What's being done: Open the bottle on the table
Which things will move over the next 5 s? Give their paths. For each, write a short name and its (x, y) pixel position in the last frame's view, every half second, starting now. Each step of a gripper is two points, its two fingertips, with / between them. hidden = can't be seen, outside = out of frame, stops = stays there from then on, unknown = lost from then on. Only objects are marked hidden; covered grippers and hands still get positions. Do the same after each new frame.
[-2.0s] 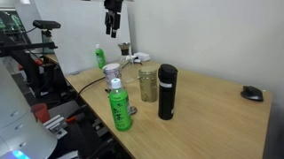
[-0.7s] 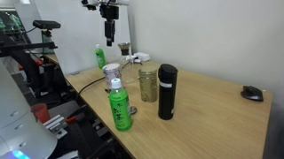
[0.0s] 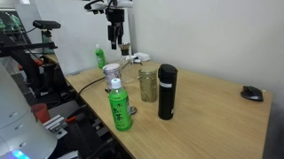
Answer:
gripper: (115, 49)/(120, 45) (110, 60)/(119, 55) (109, 61)/(119, 56) (109, 62)/(120, 56) (111, 65)/(122, 59) (112, 70)/(123, 63) (111, 71)/(122, 64) (113, 72)/(124, 64) (113, 72)/(124, 66) (117, 73)/(122, 69) (118, 72)/(121, 71)

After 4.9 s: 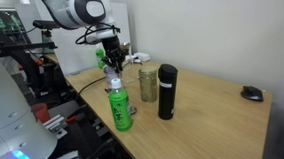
gripper: (118, 72)/(121, 71) (118, 73)/(120, 71) (117, 73)/(120, 71) (117, 73)/(119, 71) (117, 73)/(119, 71) (117, 71)/(119, 70) (117, 70)/(120, 68) (117, 69)/(119, 67) (117, 68)/(119, 66) (117, 67)/(119, 65) (116, 64)/(119, 63)

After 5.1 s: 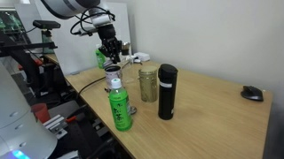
gripper: (116, 63)/(119, 62) (116, 62)/(118, 60) (116, 61)/(118, 60) (115, 61)/(118, 59) (115, 61)/(117, 59) (115, 61)/(117, 59) (115, 61)/(117, 59) (115, 61)/(117, 59) (115, 61)/(117, 59) (114, 59)/(117, 58) (113, 58)/(115, 56)

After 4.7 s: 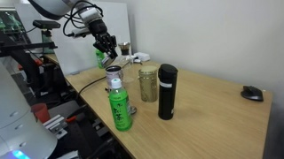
gripper: (114, 58)/(116, 57) (112, 57)/(114, 56) (111, 55)/(113, 54) (109, 54)/(111, 52) (109, 53)/(111, 52) (108, 52)/(110, 51) (106, 51)/(109, 50) (105, 50)/(107, 49) (103, 50)/(106, 49) (103, 50)/(105, 48) (105, 47)/(107, 45)

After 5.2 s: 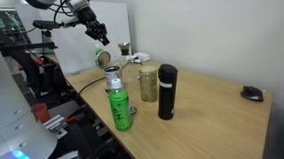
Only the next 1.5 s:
gripper: (106, 45)/(108, 43) (111, 39)/(113, 38) (113, 49)/(116, 48) (107, 54)/(115, 51)

